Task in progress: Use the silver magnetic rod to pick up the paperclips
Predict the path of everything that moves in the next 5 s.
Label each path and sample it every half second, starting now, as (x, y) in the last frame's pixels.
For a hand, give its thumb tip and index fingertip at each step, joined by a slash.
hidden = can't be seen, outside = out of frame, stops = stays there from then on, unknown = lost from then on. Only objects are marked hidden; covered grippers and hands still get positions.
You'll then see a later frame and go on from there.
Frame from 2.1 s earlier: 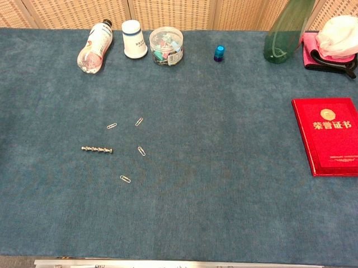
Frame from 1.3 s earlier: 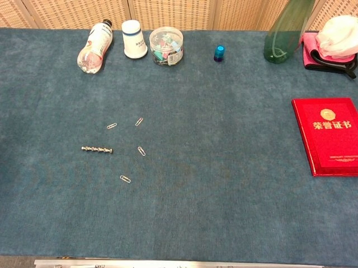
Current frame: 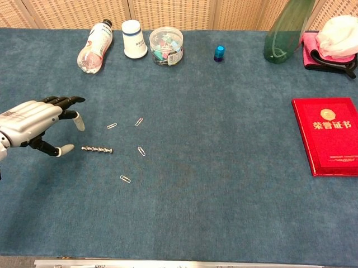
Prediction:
white and black robot hand: (73, 146)/(83, 130) (78, 150)/(86, 136) (87, 155)/(91, 142) (89, 154)/(93, 142) (91, 154)/(91, 145) (91, 155)/(91, 146) (92, 155)/(91, 147) (91, 155)/(89, 149) (90, 154)/(87, 149) (87, 153)/(84, 148) (88, 149)/(85, 144)

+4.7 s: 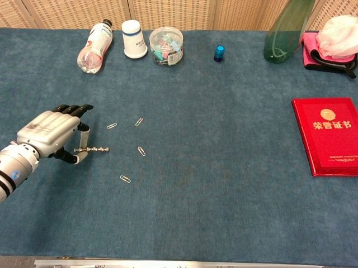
silver magnetic rod: (91, 150) (92, 144) (94, 138) (99, 127) (101, 123) (112, 124) (124, 123) (131, 122) (136, 123) (142, 132) (136, 140)
silver paperclip: (112, 126) (112, 126) (112, 126) (112, 126) (112, 126) (122, 126) (133, 125) (139, 125) (143, 126) (149, 135) (144, 142)
silver paperclip: (139, 122) (139, 122) (139, 122) (139, 122) (139, 122) (139, 122) (139, 122) (141, 122) (143, 125) (146, 138) (141, 146)
white and black robot hand: (86, 152)/(83, 147) (90, 147)/(86, 142) (93, 139)/(90, 134) (98, 128)/(94, 122) (101, 123)/(96, 118) (112, 124)/(107, 119) (125, 123)/(120, 118) (133, 122)/(128, 117) (138, 123)/(133, 118) (143, 133)/(139, 127) (138, 141)/(134, 136)

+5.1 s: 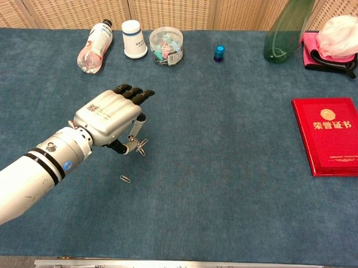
silver magnetic rod: (135, 142) (134, 145) (137, 147) (140, 148) (135, 143) (125, 136) (91, 123) (61, 119) (57, 133) (62, 140) (62, 140)
silver paperclip: (143, 143) (142, 146) (144, 149) (148, 150) (144, 145) (134, 137) (101, 125) (72, 121) (67, 135) (70, 149) (70, 149)
silver paperclip: (139, 147) (138, 151) (140, 153) (144, 154) (140, 149) (130, 143) (98, 131) (71, 126) (65, 139) (67, 152) (67, 152)
silver paperclip: (142, 151) (142, 151) (143, 151) (145, 152) (141, 149) (131, 142) (98, 132) (71, 128) (66, 139) (68, 151) (68, 151)
white and black robot hand: (136, 143)/(132, 137) (135, 146)/(131, 140) (138, 148)/(133, 143) (142, 149)/(137, 144) (137, 145)/(133, 140) (127, 138)/(122, 132) (93, 125)/(87, 119) (64, 120)/(56, 115) (55, 131)/(51, 121) (49, 130)/(56, 98) outside

